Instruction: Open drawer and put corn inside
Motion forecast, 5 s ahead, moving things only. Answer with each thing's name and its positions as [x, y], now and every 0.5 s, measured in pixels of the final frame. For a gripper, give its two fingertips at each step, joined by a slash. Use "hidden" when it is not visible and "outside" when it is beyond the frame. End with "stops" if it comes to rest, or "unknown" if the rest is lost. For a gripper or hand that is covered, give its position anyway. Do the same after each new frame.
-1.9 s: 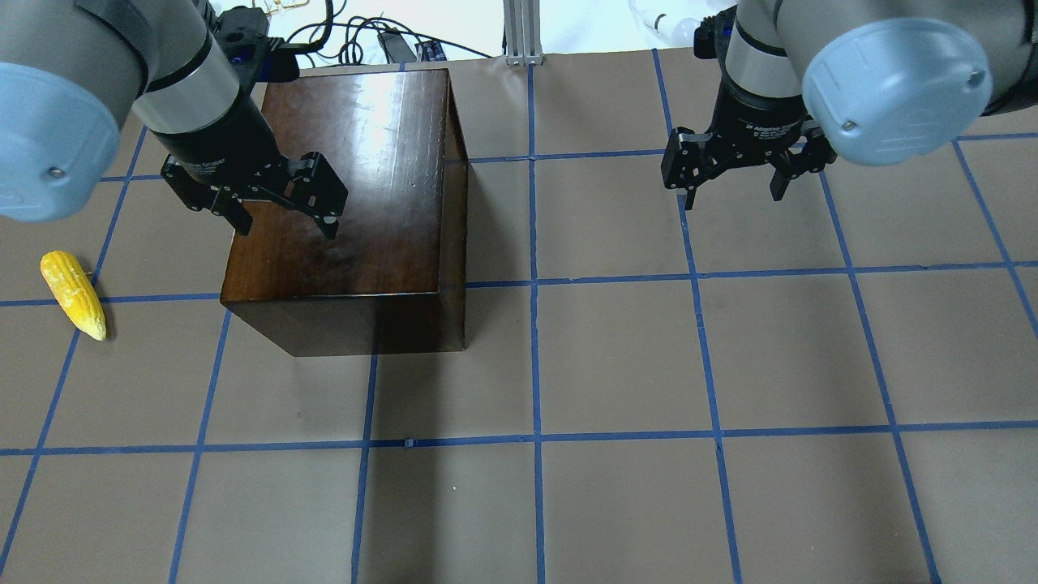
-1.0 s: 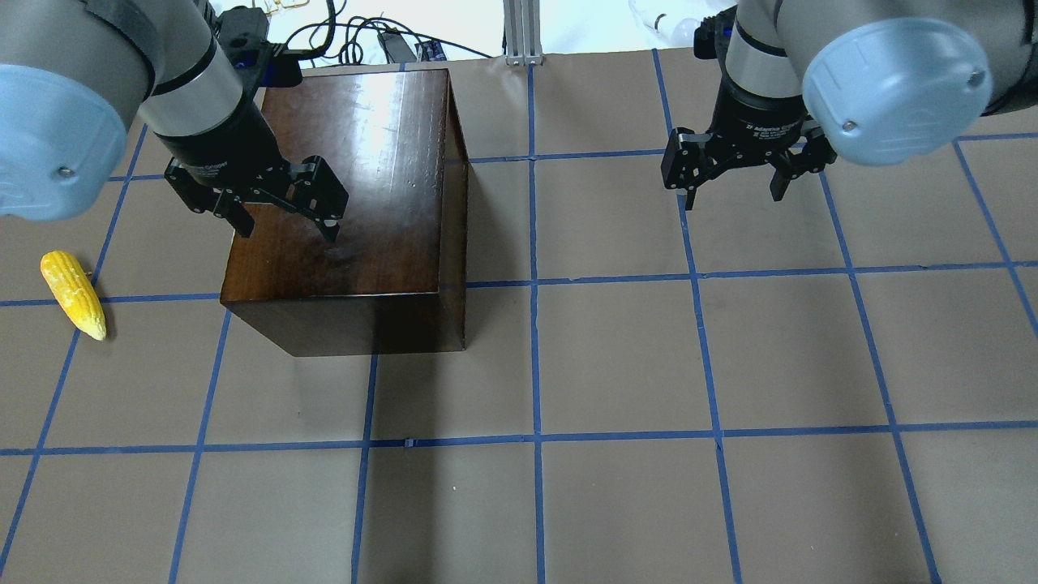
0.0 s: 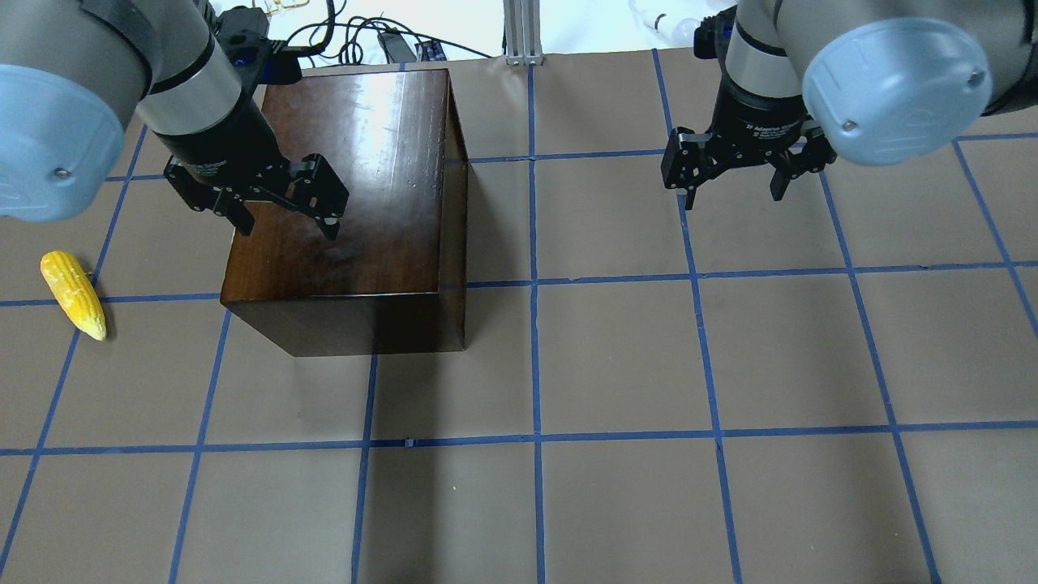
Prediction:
robot's left gripper: [255, 229]/[332, 232] [238, 220]/[317, 220] [166, 188]/[245, 182] [97, 180]/[167, 175] [100, 197]/[154, 193] [148, 207]/[192, 200] [180, 219]/[219, 209] [199, 216]/[235, 205] [213, 217]/[246, 202] [224, 220]/[257, 203] [232, 224]/[264, 207]

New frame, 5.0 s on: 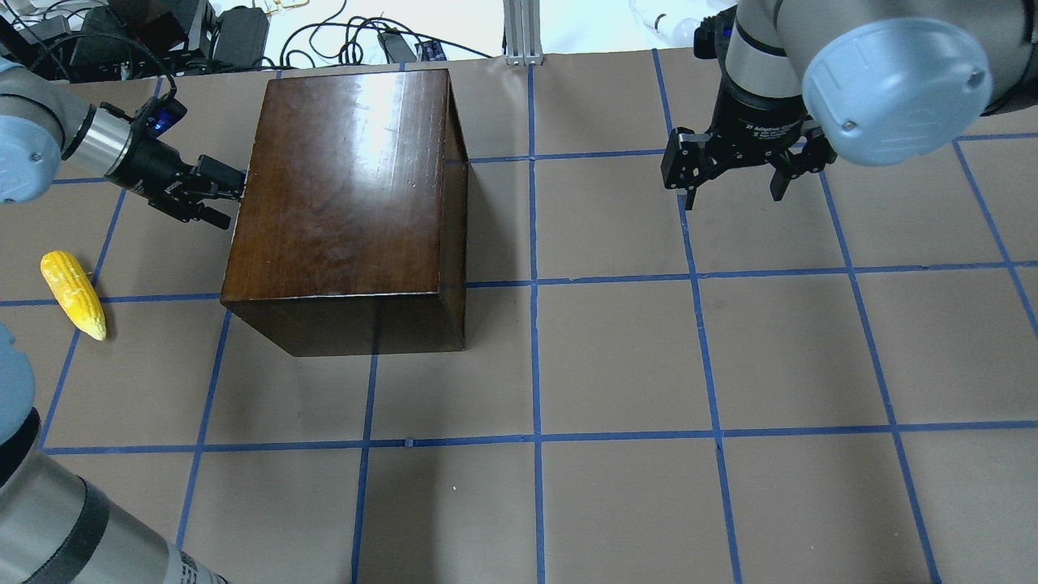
wooden drawer with white handle: hidden [325, 206] [321, 206] [315, 207] [308, 208] [300, 209] [290, 210] [280, 211] [273, 211] stops
robot's left gripper: [231, 224]/[263, 207] [229, 222]/[262, 206] [224, 218]/[257, 203] [217, 219]/[250, 203] [210, 219]/[244, 203] [197, 222]/[230, 205] [185, 224]/[219, 206] [175, 225]/[208, 206] [165, 226]/[201, 209] [161, 226]/[197, 209] [154, 221]/[191, 205]

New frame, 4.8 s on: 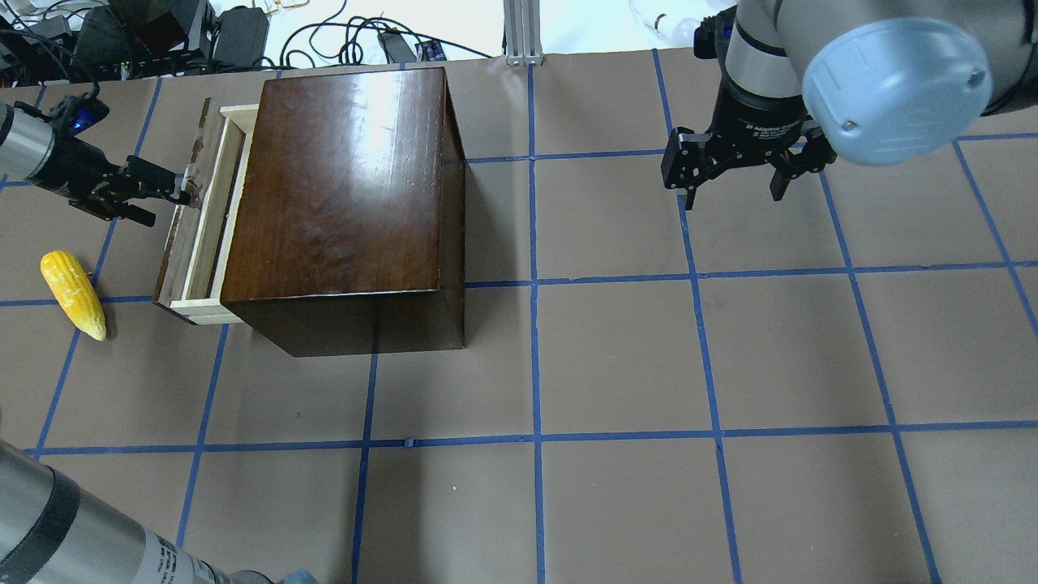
wooden drawer with white handle: [268, 211] [264, 212] [253, 214] [245, 215] stops
robot's left gripper: [156, 221]/[193, 205] [152, 221]/[189, 205] [137, 223]/[174, 206] [128, 222]/[166, 208] [119, 222]/[159, 208] [63, 200]/[111, 186] [4, 239]/[59, 210] [12, 273]/[66, 239] [30, 293]/[82, 259] [45, 300]/[93, 267] [55, 290]/[78, 276]

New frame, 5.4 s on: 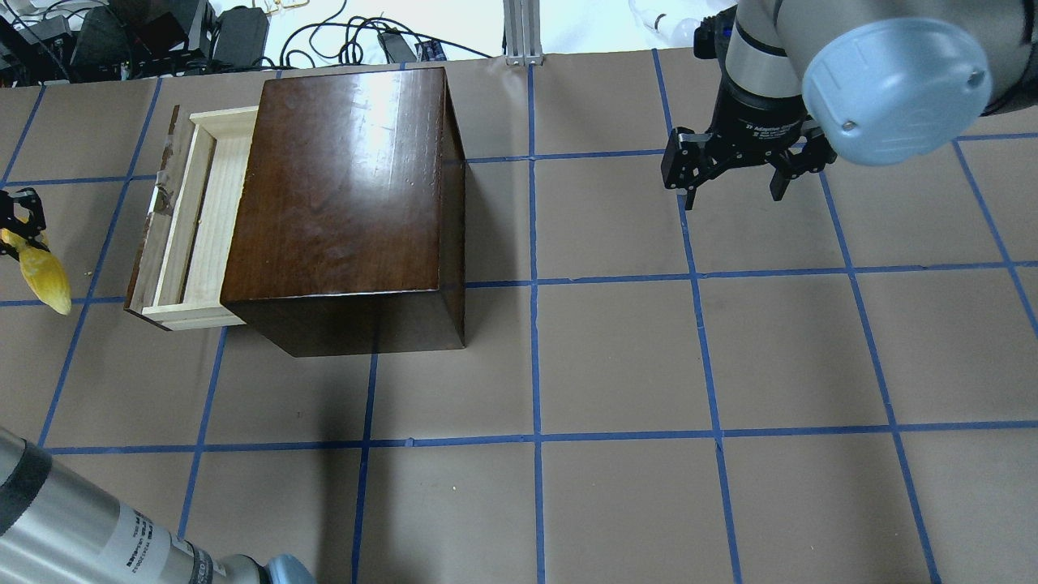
yellow corn cob: [37, 269] [59, 218] [80, 168] [120, 155] [176, 180] [204, 201] [218, 210] stops
robot's left gripper: [26, 260]/[44, 250] outside/[12, 185] [36, 139]/[56, 134] [140, 143]/[158, 139] [180, 170]/[197, 167] [205, 190]/[221, 187] [194, 196]/[240, 187] [175, 176]/[236, 165] [184, 136]/[253, 125] [256, 128]/[331, 126] [265, 187]/[341, 187]

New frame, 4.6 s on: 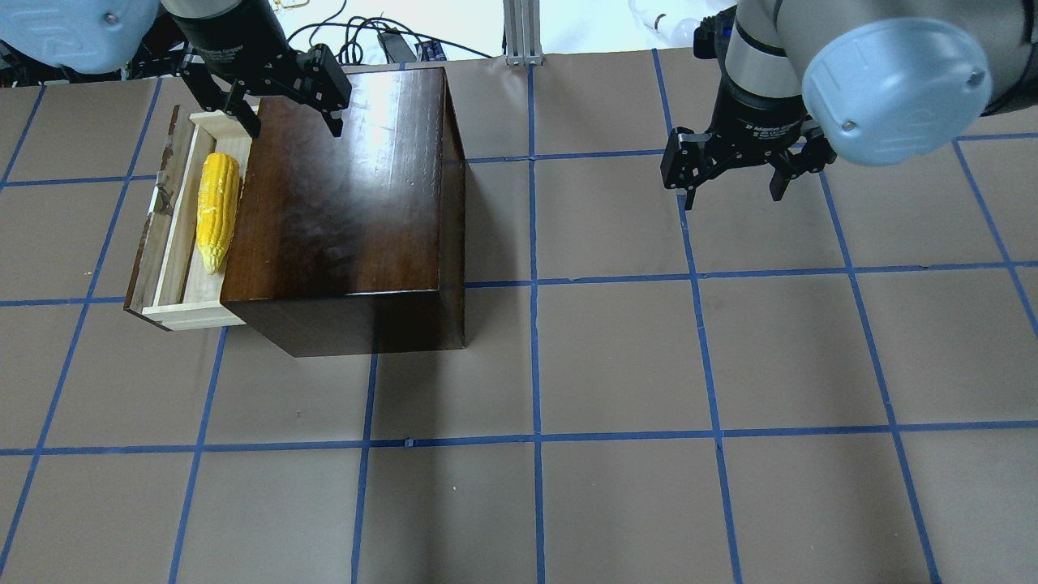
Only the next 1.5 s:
robot's left gripper: [260, 133]/[335, 132] [264, 193]/[340, 194] [254, 209]/[332, 210] [251, 208]/[328, 208]

